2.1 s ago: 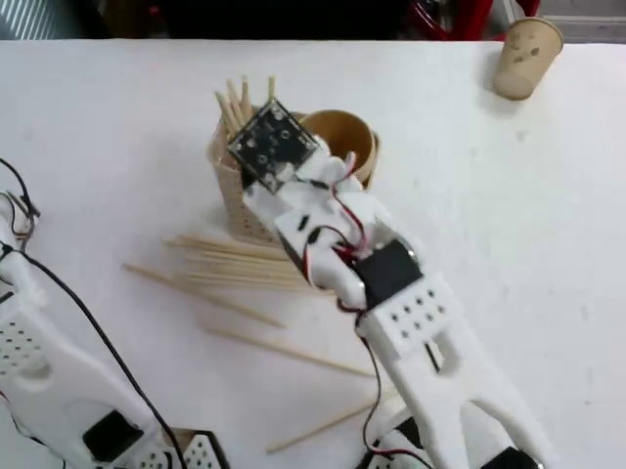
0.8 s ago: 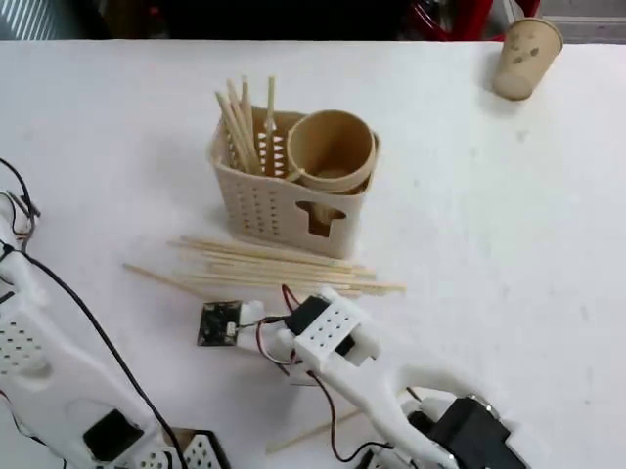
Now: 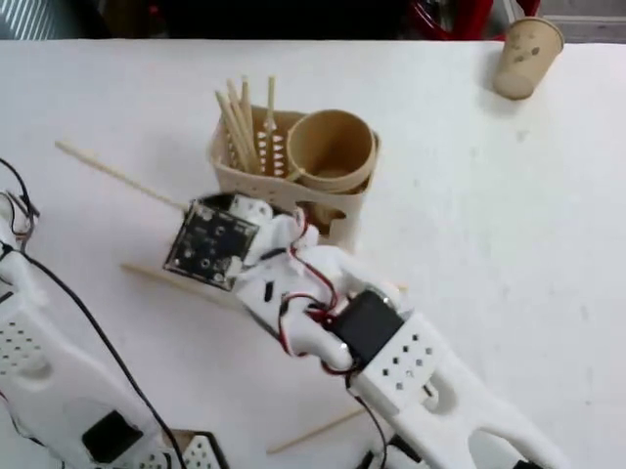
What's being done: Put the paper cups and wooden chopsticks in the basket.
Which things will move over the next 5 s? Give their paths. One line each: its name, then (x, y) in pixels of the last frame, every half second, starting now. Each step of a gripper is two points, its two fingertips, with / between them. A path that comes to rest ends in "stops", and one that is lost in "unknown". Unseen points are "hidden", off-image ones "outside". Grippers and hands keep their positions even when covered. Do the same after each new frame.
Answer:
wooden chopstick: (145, 191) (180, 138) (216, 104) (250, 135) (250, 135) (250, 135) (250, 135) (250, 135) (250, 135) (250, 135) (254, 140)
wooden chopstick: hidden hidden (266, 251) (266, 251) (266, 251) (266, 251) (266, 251) (266, 251) (266, 251) (265, 263) (264, 273)
bunch of wooden chopsticks: (282, 268) (282, 268) (282, 268) (282, 268) (282, 268) (282, 268) (282, 268) (282, 268) (282, 268) (282, 275) (283, 281)
left gripper: (20, 211)/(39, 214) (20, 211)/(39, 214) (19, 209)/(39, 213) (22, 194)/(43, 202) (64, 182)/(84, 201) (160, 282)/(168, 309) (177, 275)/(187, 298) (157, 255)/(174, 274) (145, 230)/(174, 240) (167, 235)/(194, 248) (179, 262)/(197, 280)
right gripper: (192, 215)/(199, 202) (208, 150)/(219, 135) (226, 113)/(243, 97) (275, 201)/(298, 182) (395, 309)/(415, 294) (411, 341)/(428, 328) (412, 344)/(428, 332) stops

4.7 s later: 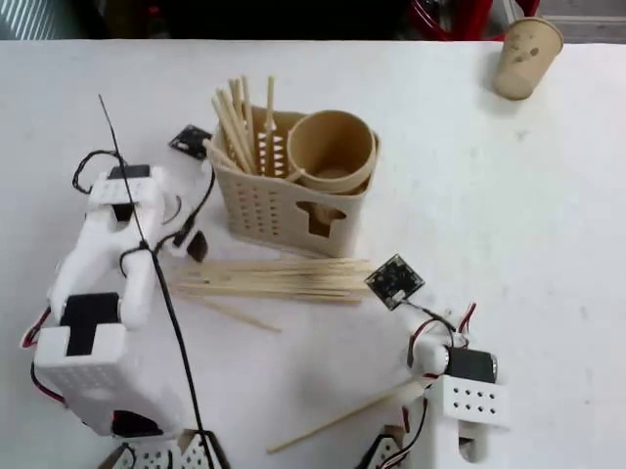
beige plastic basket: (294, 182) (305, 189) stops
stack of brown paper cups: (331, 162) (345, 168) stops
wooden chopstick: (202, 301) (202, 303) (202, 303) (202, 303) (198, 318) (197, 321) hidden hidden hidden hidden (216, 78)
wooden chopstick: (264, 272) (264, 274) (264, 274) (264, 274) (262, 285) stops
wooden chopstick: (272, 295) (274, 298) (274, 298) (274, 298) (272, 307) stops
left gripper: (179, 244)/(202, 263) (179, 275)/(194, 292) (162, 259)/(184, 271) (151, 251)/(179, 258) (161, 281)/(185, 293) (173, 287)/(189, 309) (184, 295)/(194, 315) (193, 307)/(199, 321) (202, 319)/(203, 326) (206, 197)/(213, 204) (210, 70)/(226, 75)

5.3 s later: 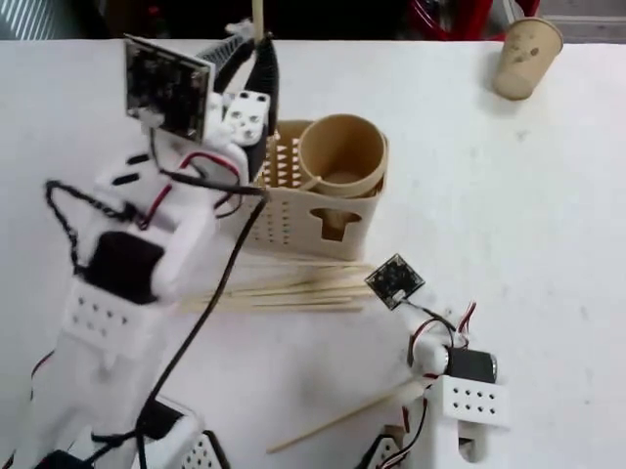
wooden chopstick: (258, 47) (272, 81) (280, 168) stops
wooden chopstick: (261, 288) (261, 288) (261, 288) (261, 288) (261, 288) (261, 288) (277, 278) (273, 265) (239, 265) (217, 276) (217, 276)
left gripper: (251, 35)/(267, 37) (265, 71)/(281, 71) (193, 91)/(216, 97) (200, 278)/(208, 303) (221, 289)/(225, 314) (232, 278)/(239, 304) (237, 280)/(241, 294) (204, 276)/(207, 286) (155, 284)/(158, 296) (139, 292)/(145, 312) (166, 284)/(175, 306)

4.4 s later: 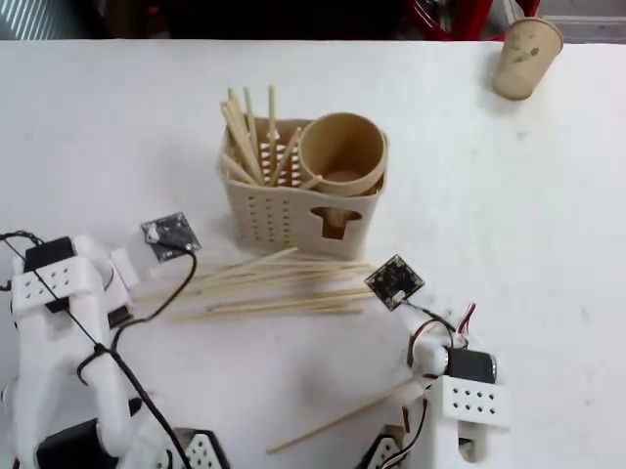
wooden chopstick: (217, 276) (217, 276) (217, 276) (218, 276) (219, 278) (221, 251) (226, 179) (231, 108) (276, 80) (267, 86) (265, 102)
left gripper: (133, 293)/(139, 314) (161, 286)/(169, 307) (189, 278)/(198, 301) (206, 275)/(216, 295) (207, 278)/(214, 292) (210, 253)/(216, 262) (214, 185)/(224, 192) (218, 118)/(231, 123) (268, 79)/(281, 81) (259, 90)/(273, 90) (137, 87)/(158, 81)

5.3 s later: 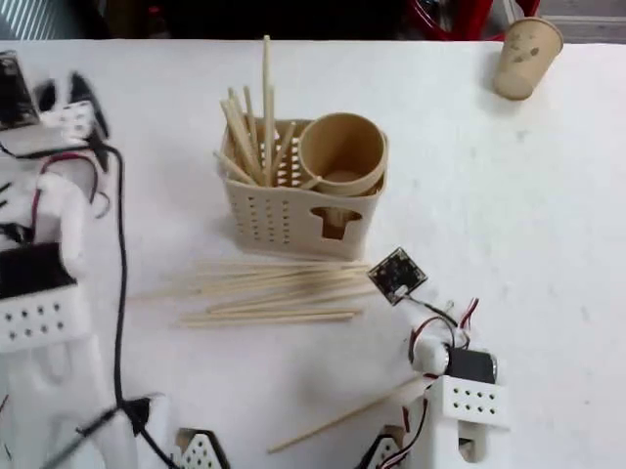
wooden chopstick: (276, 163) (276, 163) (274, 160) (264, 144) stops
wooden chopstick: (267, 112) (267, 112) (265, 115) (257, 127) (250, 140) stops
left gripper: (49, 81)/(75, 71) (162, 77)/(192, 77) (253, 77)/(284, 83) (257, 89)/(274, 92) (246, 88)/(263, 90) (237, 92)/(255, 94) (222, 100)/(241, 103) (180, 128)/(202, 133) (139, 155)/(162, 163) (125, 160)/(147, 167) (123, 160)/(146, 166)
right gripper: (413, 342)/(429, 329) (409, 343)/(426, 330) (406, 343)/(423, 330) (406, 343)/(423, 330) (406, 343)/(423, 330) (406, 343)/(423, 330) (400, 344)/(416, 330) (372, 346)/(383, 329) (343, 349)/(351, 328) (290, 336)/(292, 314) (280, 317)/(282, 299)

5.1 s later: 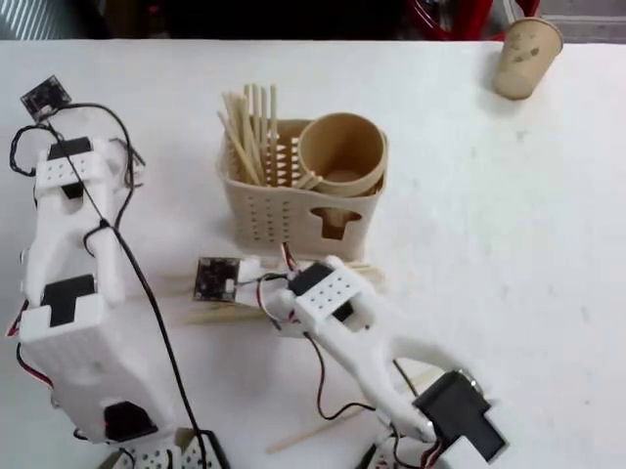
wooden chopstick: (268, 315) (278, 312) (284, 306) (285, 297) (286, 294) (287, 291) (265, 213) (244, 136) (229, 86) (237, 80) (254, 122)
right gripper: (281, 314)/(283, 296) (290, 314)/(293, 299) (301, 313)/(306, 297) (309, 309)/(315, 289) (299, 303)/(303, 288) (289, 296)/(291, 286) (273, 229)/(280, 220) (258, 163)/(269, 153) (227, 94)/(240, 87) (231, 86)/(246, 79) (258, 133)/(282, 120)

